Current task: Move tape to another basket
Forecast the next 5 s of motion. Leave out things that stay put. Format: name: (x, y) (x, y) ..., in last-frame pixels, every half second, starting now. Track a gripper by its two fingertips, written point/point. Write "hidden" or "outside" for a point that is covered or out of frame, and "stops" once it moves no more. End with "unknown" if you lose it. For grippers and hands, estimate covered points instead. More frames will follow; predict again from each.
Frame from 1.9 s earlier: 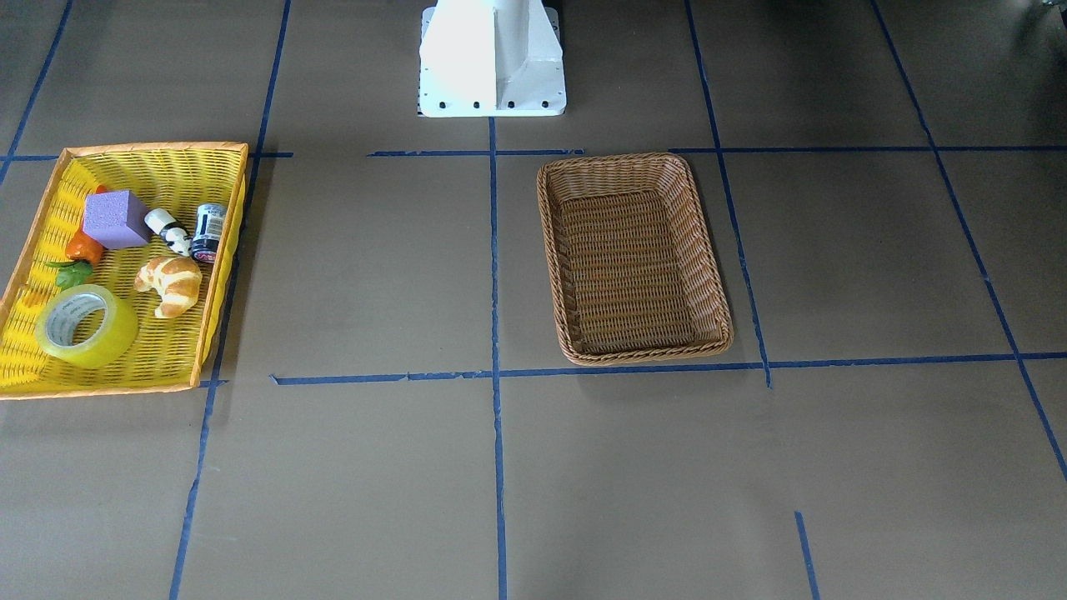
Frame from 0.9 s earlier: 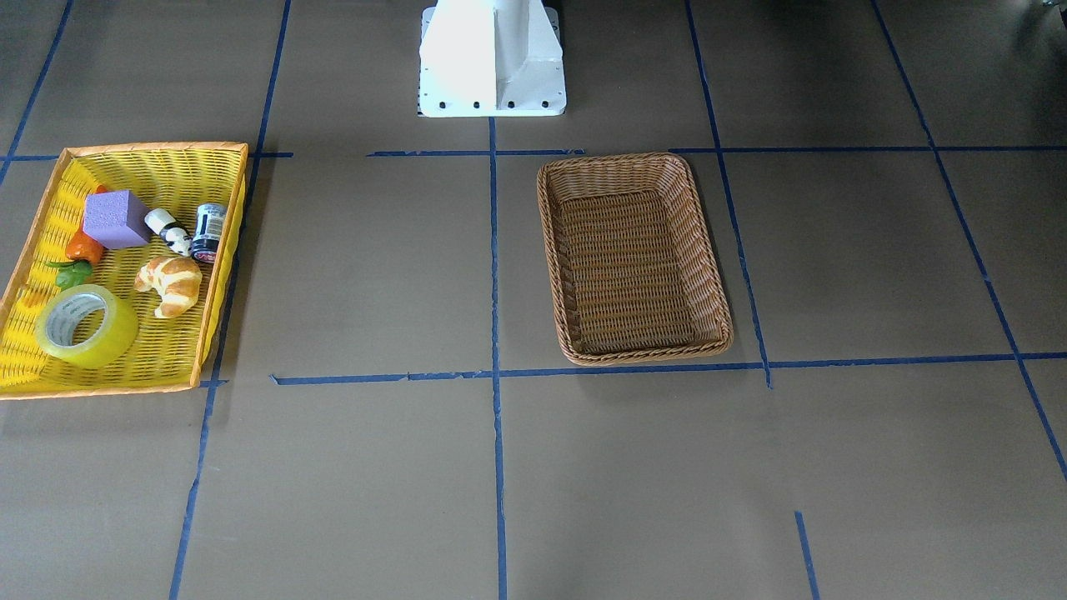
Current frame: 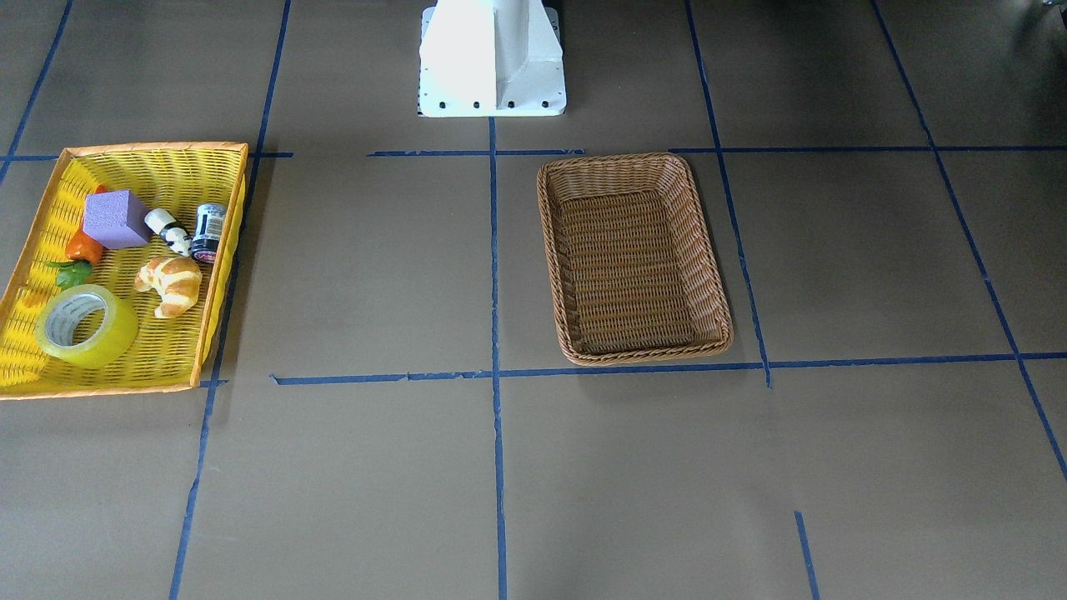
yellow tape roll: (88, 327) (88, 327) (88, 327) (88, 327) (88, 327) (88, 327) (87, 327) (84, 327) (78, 327) (97, 317) (148, 297)
robot's left gripper: outside outside outside outside outside outside outside outside outside outside outside/(1065, 211)
robot's right gripper: outside outside (37, 304)/outside (82, 324)/(18, 332) (90, 331)/(26, 338) (85, 330)/(21, 335) (89, 330)/(29, 334) (85, 333)/(54, 336) (68, 334)/(55, 335) (57, 321)/(45, 323) (128, 304)/(117, 306)

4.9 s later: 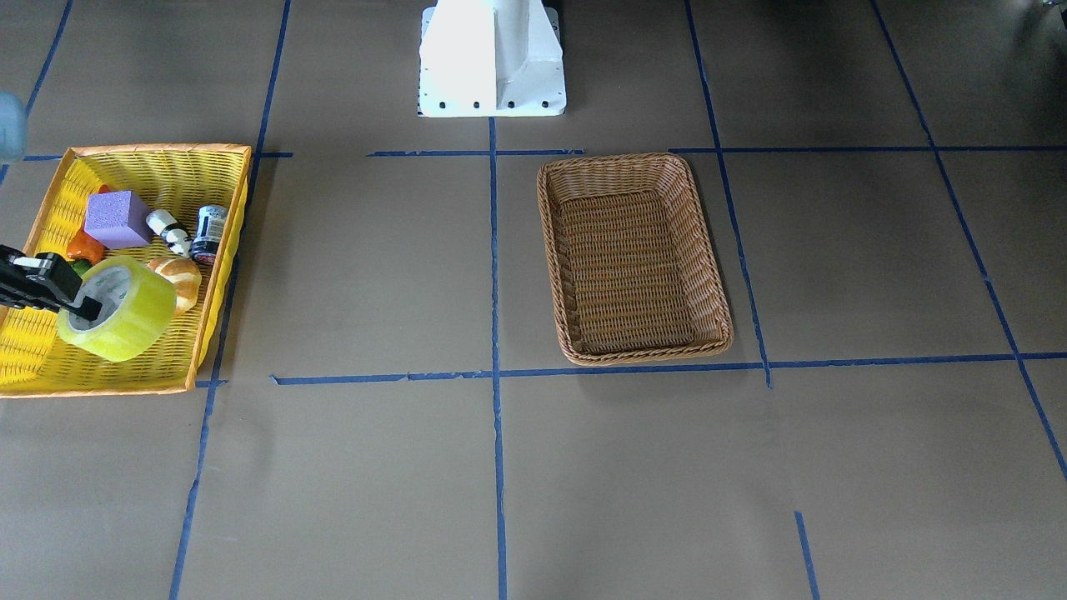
yellow tape roll: (117, 308) (227, 268) (337, 227) (419, 179) (459, 123) (486, 69) (499, 43) (511, 24) (525, 15) (529, 12) (533, 8)
robot's left gripper: outside (1044, 240)/(992, 231) (918, 243)/(878, 231) (836, 215)/(808, 197) (753, 168)/(742, 138) (649, 90)/(645, 47) (575, 32)/outside (538, 10)/outside (527, 5)/outside (523, 2)/outside outside
robot's right gripper: (97, 315)/(85, 316) (211, 269)/(200, 271) (325, 236)/(316, 239) (415, 188)/(408, 192) (449, 133)/(443, 139) (473, 86)/(468, 95) (492, 51)/(487, 60) (499, 35)/(495, 44) (511, 26)/(507, 35) (515, 24)/(511, 33) (517, 12)/(503, 46)

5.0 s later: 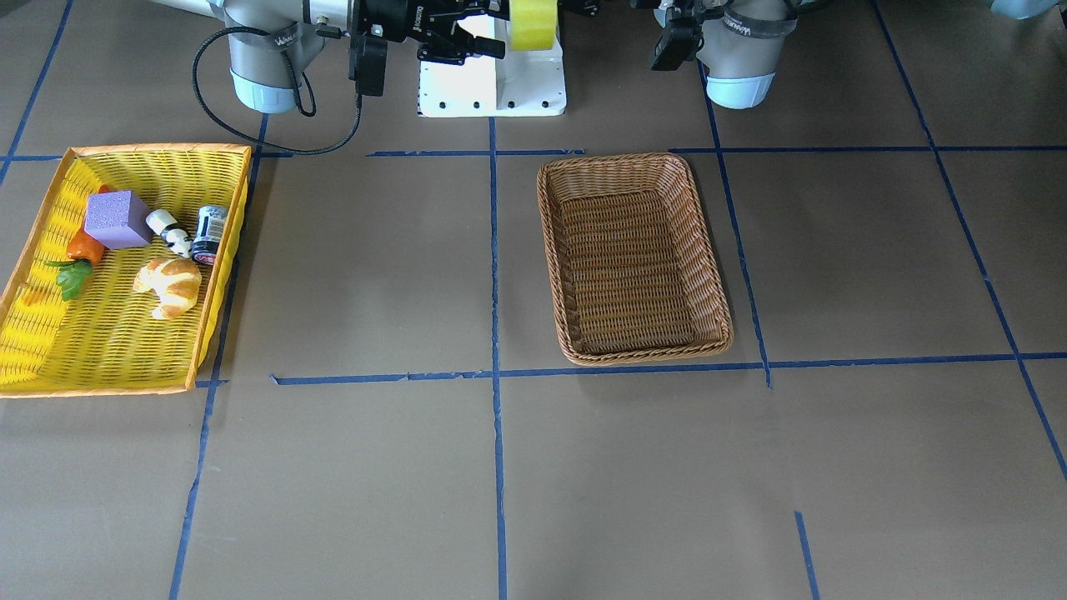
yellow tape roll: (533, 8) (556, 29) (579, 50) (600, 120) (622, 190) (626, 209) (630, 228) (634, 245) stops
robot's left gripper: outside outside (559, 31)/(559, 31) (573, 113)/(573, 113) (589, 183)/(589, 183) (608, 225)/(608, 225) (604, 235)/(603, 235) (644, 241)/(608, 238) (745, 229)/(680, 219) (893, 234)/(825, 222) (1032, 233)/(964, 225)
robot's right gripper: (517, 12)/(503, 46) (513, 4)/(495, 51) (495, 36)/(470, 81) (428, 120)/(386, 158) (344, 210)/(285, 234) (240, 251)/(171, 269) (147, 263)/(70, 283) (105, 254)/(28, 276) outside outside outside

